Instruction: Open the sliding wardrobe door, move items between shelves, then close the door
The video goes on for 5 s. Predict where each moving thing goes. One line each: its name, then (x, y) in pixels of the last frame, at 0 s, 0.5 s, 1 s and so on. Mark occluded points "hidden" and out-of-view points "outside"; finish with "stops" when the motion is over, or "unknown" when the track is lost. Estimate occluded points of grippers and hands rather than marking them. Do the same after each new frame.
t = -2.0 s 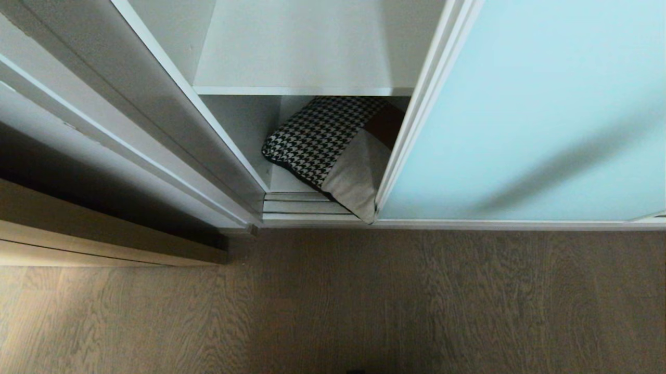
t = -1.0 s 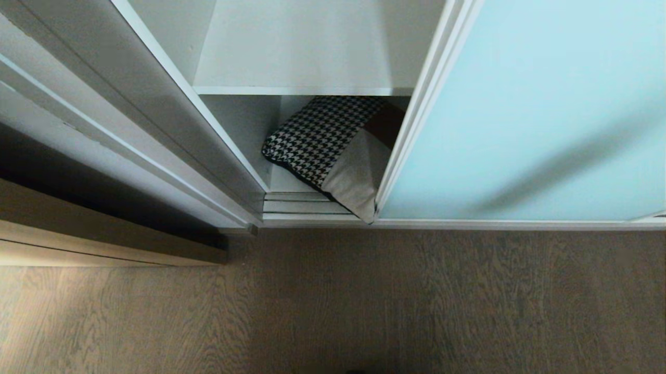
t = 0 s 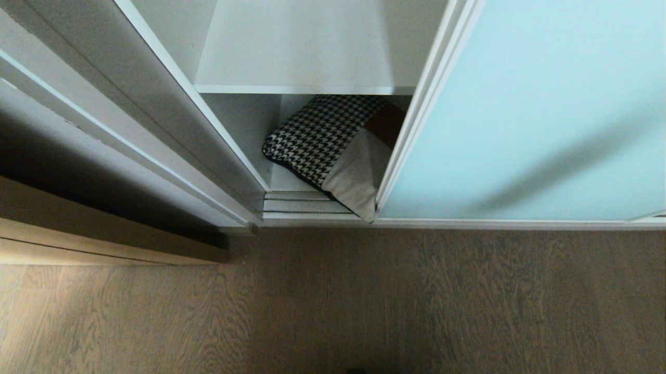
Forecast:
light blue sliding wardrobe door: (537, 112) (537, 112) (537, 112) (537, 112) (537, 112) (537, 112) (537, 112) (537, 112) (535, 112) (517, 110) (491, 105)
houndstooth patchwork cushion: (339, 149) (339, 149) (339, 149) (339, 149) (339, 149) (339, 149) (339, 149) (339, 149) (339, 148) (333, 147) (321, 143)
robot's left gripper: outside outside outside outside outside outside (550, 25) (514, 14) (482, 5) outside outside

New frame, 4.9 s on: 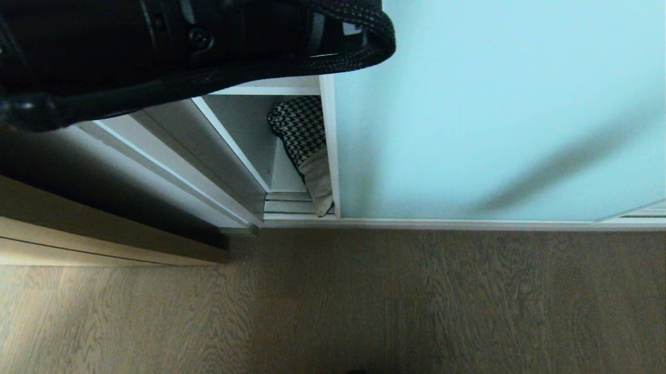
light blue sliding wardrobe door: (494, 106) (466, 102) (436, 98) (414, 95) (399, 93) stops

